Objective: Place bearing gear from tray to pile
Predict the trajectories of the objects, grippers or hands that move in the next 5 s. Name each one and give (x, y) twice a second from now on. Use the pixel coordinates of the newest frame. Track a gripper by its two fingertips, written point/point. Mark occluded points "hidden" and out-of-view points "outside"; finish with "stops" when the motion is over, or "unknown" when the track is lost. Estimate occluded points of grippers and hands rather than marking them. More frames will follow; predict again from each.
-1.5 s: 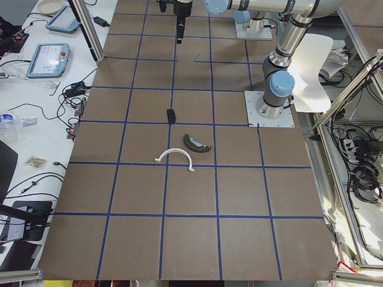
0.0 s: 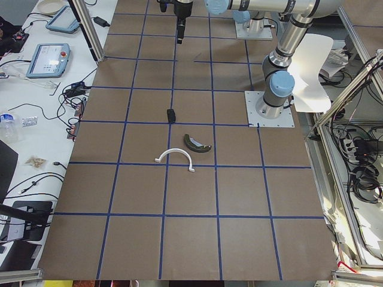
robot's left gripper: (179, 44)/(180, 32) (179, 44)/(180, 32) (179, 44)/(180, 32) (179, 44)/(180, 32) (179, 44)/(180, 32) (179, 44)/(180, 32) (180, 44)/(180, 32) (180, 44)/(180, 32) (179, 44)/(180, 32) (177, 47)/(178, 35) (182, 64)/(183, 52)
robot's right gripper: outside outside outside outside outside (170, 16)/(171, 14) (176, 42)/(177, 40) (184, 60)/(185, 58) (186, 68)/(187, 66) (184, 67)/(187, 62) (172, 44)/(177, 39)

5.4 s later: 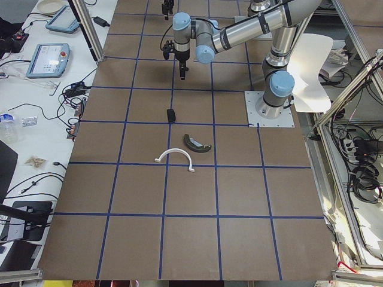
small black bearing gear: (187, 69) hidden hidden hidden hidden hidden (189, 72) (186, 79) (183, 91) (180, 102) (182, 118)
robot's left gripper: (183, 78)/(183, 67) (185, 88)/(185, 77) (186, 80)/(185, 70) (185, 76)/(184, 66) (186, 76)/(185, 66) (188, 76)/(187, 67) (188, 74)/(188, 70) (185, 70)/(185, 66) (178, 68)/(177, 65) (179, 93)/(180, 89) (186, 125)/(186, 121)
robot's right gripper: (168, 23)/(172, 18) (171, 3)/outside outside outside outside outside outside outside outside outside outside

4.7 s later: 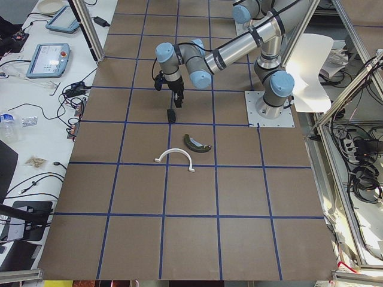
small black bearing gear: (179, 106) (184, 124) (187, 131) stops
small black bearing gear: hidden hidden hidden hidden hidden hidden (191, 61) (190, 66) (190, 68) stops
robot's left gripper: (182, 105)/(183, 101) (187, 129)/(188, 125) (188, 130)/(189, 124) (184, 119)/(187, 106) (182, 77)/(183, 65) (181, 49)/(183, 37) (183, 46)/(185, 35) (184, 46)/(186, 35) (184, 46)/(186, 35) (184, 47)/(186, 36) (185, 63)/(186, 52)
robot's right gripper: outside outside outside outside (178, 20)/(179, 18) (185, 43)/(186, 41) (191, 58)/(192, 56) (192, 68)/(192, 66) (190, 69)/(190, 67) (186, 52)/(187, 45) (187, 20)/(187, 13)

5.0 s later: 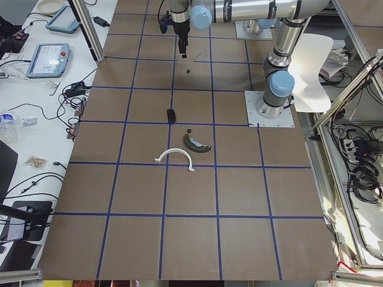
small black bearing gear: (188, 71) (188, 71) (188, 71) hidden hidden hidden hidden (187, 71) (185, 80) (182, 95) (182, 106)
robot's left gripper: (185, 61)/(186, 49) (184, 79)/(185, 68) (186, 77)/(185, 67) (188, 76)/(188, 66) (190, 77)/(190, 68) (190, 77)/(189, 68) (189, 76)/(189, 71) (188, 74)/(188, 71) (182, 76)/(182, 73) (182, 94)/(183, 90) (186, 118)/(187, 114)
robot's right gripper: (186, 22)/(187, 15) (187, 4)/outside outside outside stops

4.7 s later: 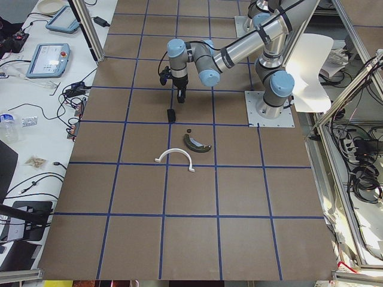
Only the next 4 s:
small black bearing gear: (181, 101) (183, 109) (186, 116) (188, 122) stops
robot's left gripper: (183, 105)/(184, 101) (186, 121)/(187, 116) (187, 122)/(187, 118) (186, 125)/(187, 115) (180, 104)/(181, 92) (178, 57)/(178, 46) (176, 40)/(176, 28) (177, 38)/(177, 26) (177, 38)/(178, 25)

